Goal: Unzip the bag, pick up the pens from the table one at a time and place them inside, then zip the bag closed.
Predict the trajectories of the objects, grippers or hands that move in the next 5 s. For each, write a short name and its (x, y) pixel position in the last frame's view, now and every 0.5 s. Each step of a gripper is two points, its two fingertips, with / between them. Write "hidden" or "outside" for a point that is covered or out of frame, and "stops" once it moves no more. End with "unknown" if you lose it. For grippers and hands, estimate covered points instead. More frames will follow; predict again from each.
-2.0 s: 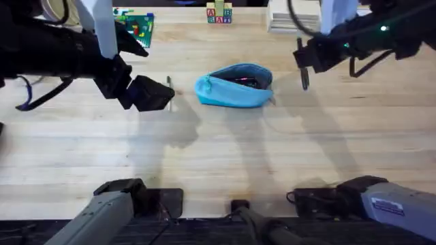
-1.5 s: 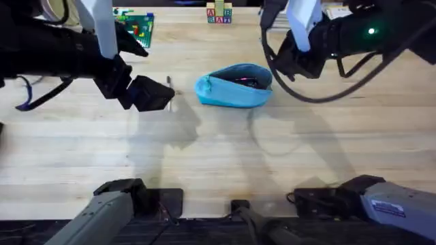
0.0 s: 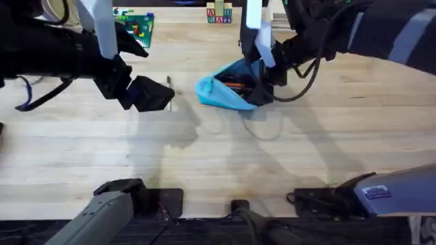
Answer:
white pen with dark cap: (169, 94) (169, 94) (169, 94) (169, 94) (169, 94) (169, 94) (169, 94) (163, 95) (163, 93) (151, 56) (146, 39)
robot's left gripper: (149, 55)/(174, 86) (144, 56)/(170, 87) (144, 63)/(170, 92) (136, 53)/(168, 74) (132, 63)/(164, 64) (152, 89)/(180, 87) (152, 94)/(180, 91) (164, 93)/(165, 93) (164, 90)/(165, 90) (151, 55)/(151, 55) (147, 38)/(147, 38)
robot's right gripper: (243, 95)/(245, 66) (241, 79)/(248, 47) (264, 66)/(288, 33) (295, 90)/(329, 67) (302, 92)/(339, 70) stops

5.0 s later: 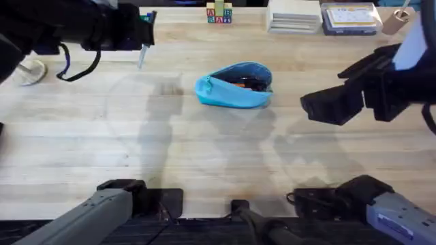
white pen with dark cap: (146, 39) (186, 28) (214, 19) (241, 22) (245, 39) (240, 60) (235, 71) hidden hidden hidden hidden
robot's left gripper: (147, 38)/(147, 38) (188, 26)/(188, 26) (215, 15)/(215, 15) (244, 19)/(244, 19) (244, 40)/(244, 40) (240, 59)/(240, 59) (236, 71)/(236, 71) (229, 65)/(247, 80) (227, 58)/(246, 74) (208, 19)/(235, 46) (187, 36)/(217, 62)

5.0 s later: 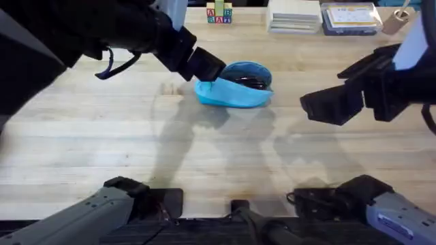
robot's left gripper: (187, 36)/(217, 62) (170, 35)/(201, 57) (133, 40)/(164, 57) (111, 39)/(145, 54) (110, 43)/(144, 58) (117, 54)/(145, 71) (130, 53)/(150, 72) (135, 56)/(153, 73) stops
robot's right gripper: (302, 94)/(339, 72) (298, 93)/(335, 75) (278, 81)/(318, 73) (245, 83)/(286, 79) (243, 84)/(284, 81) (235, 84)/(276, 81) (212, 90)/(252, 88) (193, 84)/(232, 81) (193, 85)/(230, 85) (191, 86)/(226, 87) (189, 88)/(223, 89)

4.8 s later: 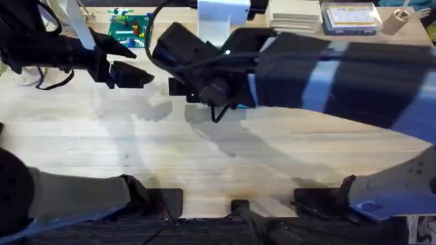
robot's left gripper: (136, 55)/(154, 72) (136, 55)/(154, 72) (136, 56)/(154, 73) (136, 56)/(154, 73) (136, 56)/(154, 73) (136, 56)/(154, 73) (136, 57)/(154, 73) (136, 57)/(154, 73) (137, 57)/(154, 74) (140, 58)/(156, 76) (169, 66)/(176, 86)
robot's right gripper: (191, 87)/(225, 88) (192, 81)/(225, 83) (195, 82)/(228, 83) (200, 79)/(232, 81) (206, 79)/(226, 81) (211, 80)/(220, 80) (213, 79)/(216, 79) (215, 79)/(215, 79) (212, 78)/(212, 78) (213, 75)/(213, 75) (213, 75)/(213, 75)

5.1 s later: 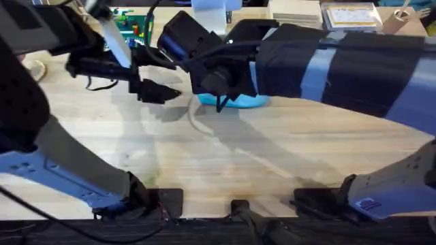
robot's left gripper: (176, 67)/(181, 89) (195, 66)/(197, 92) (197, 59)/(199, 85) (204, 63)/(206, 89) (205, 63)/(207, 88) (206, 74)/(206, 76) stops
robot's right gripper: (213, 75)/(213, 75) (213, 75)/(213, 75) (213, 75)/(213, 75) (213, 75)/(213, 75) (213, 75)/(213, 75) (213, 75)/(213, 75) (219, 80)/(219, 80) (245, 78)/(245, 78) (254, 78)/(254, 78) (276, 79)/(276, 79) (287, 81)/(288, 81)

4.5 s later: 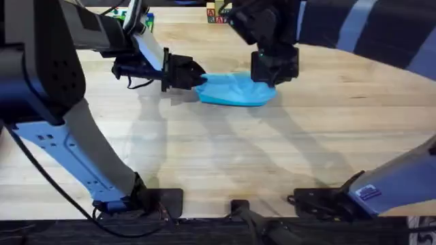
robot's left gripper: (207, 75)/(207, 75) (207, 76)/(207, 76) (208, 76)/(208, 76) (210, 76)/(210, 76) (211, 76)/(211, 76) (207, 75)/(207, 76) (207, 75)/(207, 76) (207, 75)/(207, 76) (206, 69)/(207, 82) (205, 63)/(207, 88) (201, 49)/(202, 81)
robot's right gripper: (276, 79)/(276, 79) (287, 81)/(288, 81) (290, 82)/(291, 82) (294, 94)/(294, 94) (297, 96)/(297, 96) (313, 101)/(349, 106) (327, 82)/(367, 92) (320, 76)/(363, 81) (315, 79)/(354, 76) stops

